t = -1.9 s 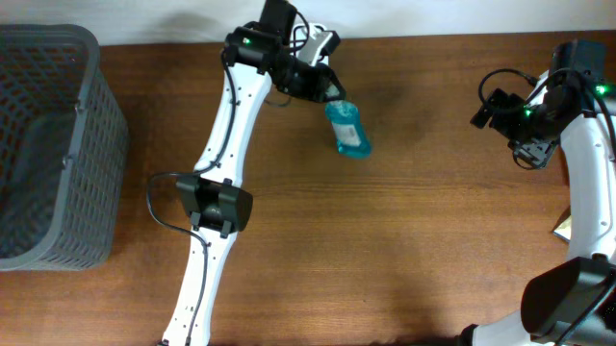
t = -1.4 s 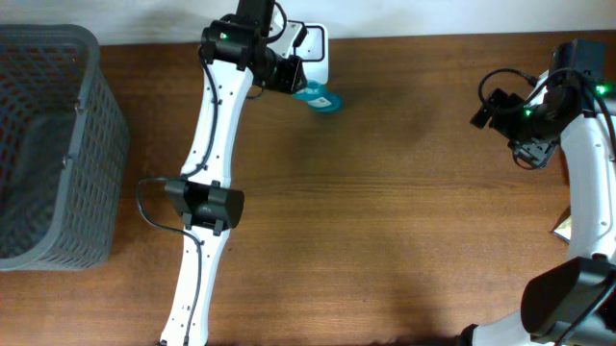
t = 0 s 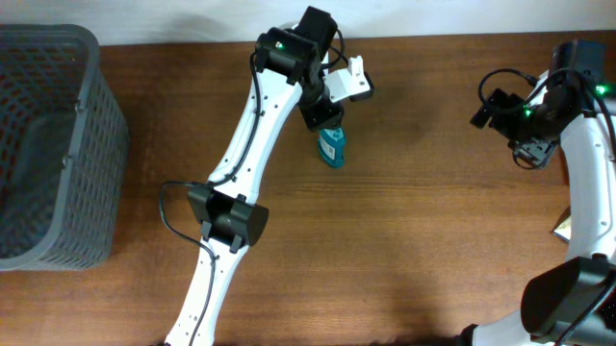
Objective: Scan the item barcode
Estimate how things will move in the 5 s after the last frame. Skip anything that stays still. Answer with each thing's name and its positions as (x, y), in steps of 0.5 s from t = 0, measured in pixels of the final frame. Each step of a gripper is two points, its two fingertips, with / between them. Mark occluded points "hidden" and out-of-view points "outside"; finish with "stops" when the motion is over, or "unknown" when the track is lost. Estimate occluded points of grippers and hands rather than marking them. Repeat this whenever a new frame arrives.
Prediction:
robot's left gripper: (333, 116)/(338, 125) (341, 109)/(344, 124) (339, 93)/(350, 127) (292, 52)/(329, 69) (304, 97)/(354, 89) (321, 117)/(352, 107) (328, 117)/(344, 112) (331, 115)/(342, 113) (339, 108)/(348, 114) (339, 110)/(347, 117) (344, 121)/(350, 128)

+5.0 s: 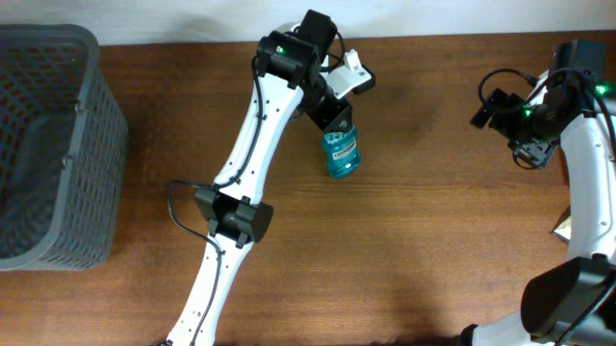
teal mouthwash bottle: (341, 149) (337, 139) (334, 132) stops
robot's left gripper: (343, 121)/(349, 128) (341, 110)/(347, 119) (336, 108)/(346, 125) (319, 85)/(337, 105) (191, 55)/(242, 55) (134, 70)/(183, 51) stops
robot's right gripper: (474, 119)/(513, 148) (474, 119)/(513, 148) (474, 119)/(513, 148) (474, 119)/(513, 148) (477, 109)/(515, 137) (397, 113)/(435, 118) (329, 134)/(367, 114) (322, 129)/(360, 109) (316, 136)/(352, 116) (317, 129)/(347, 114) (320, 123)/(346, 113)

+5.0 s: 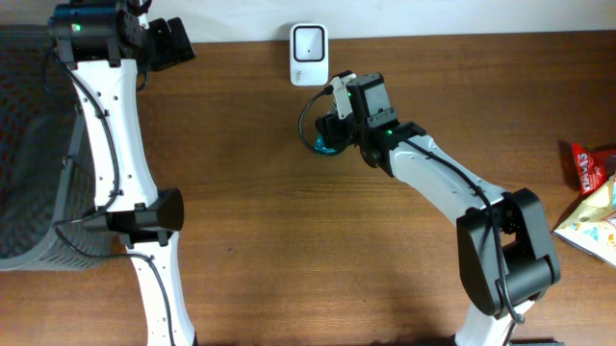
teal mouthwash bottle: (331, 131) (314, 96) (294, 53) (299, 44) (314, 47) (398, 70) (498, 98) (599, 127) (596, 125) (593, 122) (591, 121)
robot's right gripper: (320, 123)/(346, 113) (311, 75)/(337, 72) (312, 32)/(323, 52) (324, 30)/(321, 55) (339, 40)/(333, 64) (358, 16)/(356, 41) (524, 27)/(527, 54) outside (614, 89)/outside (600, 83)/outside (614, 62)/outside

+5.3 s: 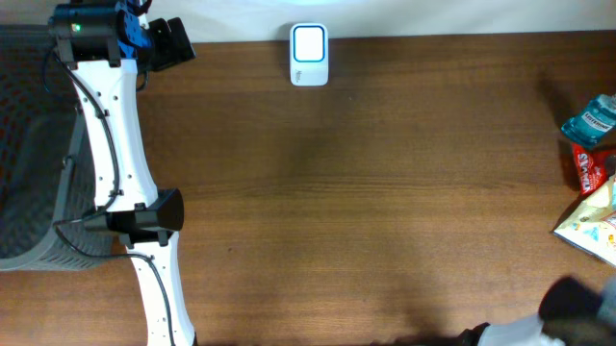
robot's right gripper: outside (579, 155)/outside (555, 185)/(614, 218) (510, 179)/(572, 191) (428, 244)/(478, 230) (424, 217)/(474, 203) (427, 213)/(477, 203) stops

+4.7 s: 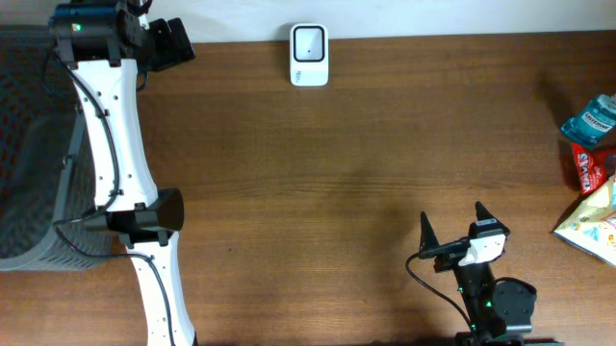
robot's left gripper: (135, 71)/(184, 51) (169, 55)/(224, 47) (191, 69)/(247, 69) (180, 95)/(238, 95) (135, 203)/(193, 195) (131, 251)/(184, 234) (138, 235)/(188, 220) (147, 213)/(202, 210) (150, 220)/(203, 217) stops

